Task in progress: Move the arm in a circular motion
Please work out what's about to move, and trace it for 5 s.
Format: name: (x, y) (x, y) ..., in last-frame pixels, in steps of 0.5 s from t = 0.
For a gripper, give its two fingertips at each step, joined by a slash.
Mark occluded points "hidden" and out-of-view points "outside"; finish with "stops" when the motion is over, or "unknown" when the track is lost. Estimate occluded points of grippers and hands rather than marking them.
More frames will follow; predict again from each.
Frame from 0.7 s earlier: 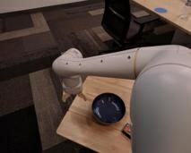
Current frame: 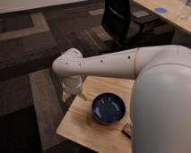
robot's right gripper: (67, 102)/(86, 100) (67, 102)/(86, 100) (67, 102)/(86, 100) (67, 102)/(86, 100) (67, 102)/(86, 100) (67, 102)/(86, 100) (67, 102)/(86, 100) (68, 101)/(87, 99) (76, 91)/(94, 89) (90, 77)/(106, 74) (112, 69)/(128, 67)

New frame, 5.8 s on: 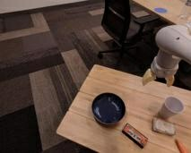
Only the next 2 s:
robot's right gripper: (144, 85)/(167, 84) (119, 108)/(141, 104) (77, 124)/(95, 112) (64, 107)/(77, 93) (80, 84)/(93, 73)

